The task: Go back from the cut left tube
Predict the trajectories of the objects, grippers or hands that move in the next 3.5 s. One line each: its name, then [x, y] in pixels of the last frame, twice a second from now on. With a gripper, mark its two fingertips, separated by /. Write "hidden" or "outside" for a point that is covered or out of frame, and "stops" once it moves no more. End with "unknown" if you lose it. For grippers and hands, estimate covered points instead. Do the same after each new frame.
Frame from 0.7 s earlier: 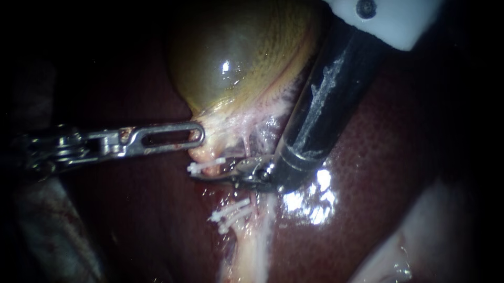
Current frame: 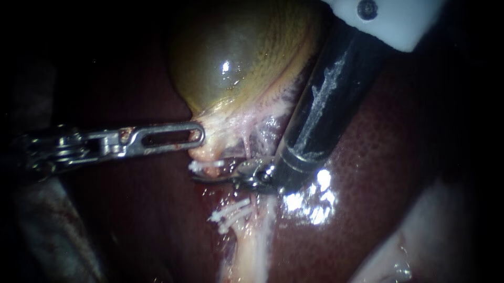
yellow-green gallbladder with clipped tube stump: [243, 64] [243, 64] [243, 64] [243, 64] [247, 64] [251, 65] [254, 67] [256, 68]
left gripper: [204, 133]/[202, 138] [205, 133]/[203, 139] [205, 133]/[204, 139] [207, 134]/[206, 139] [215, 135]/[213, 141] [225, 138]/[223, 143] [237, 141]/[235, 147] [244, 144]/[243, 149]
right gripper: [191, 178]/[211, 162] [216, 182]/[230, 159] [241, 187]/[250, 155] [263, 187]/[267, 150] [272, 171]/[277, 135] [280, 162]/[285, 126] [285, 164]/[292, 127] [289, 164]/[295, 127]

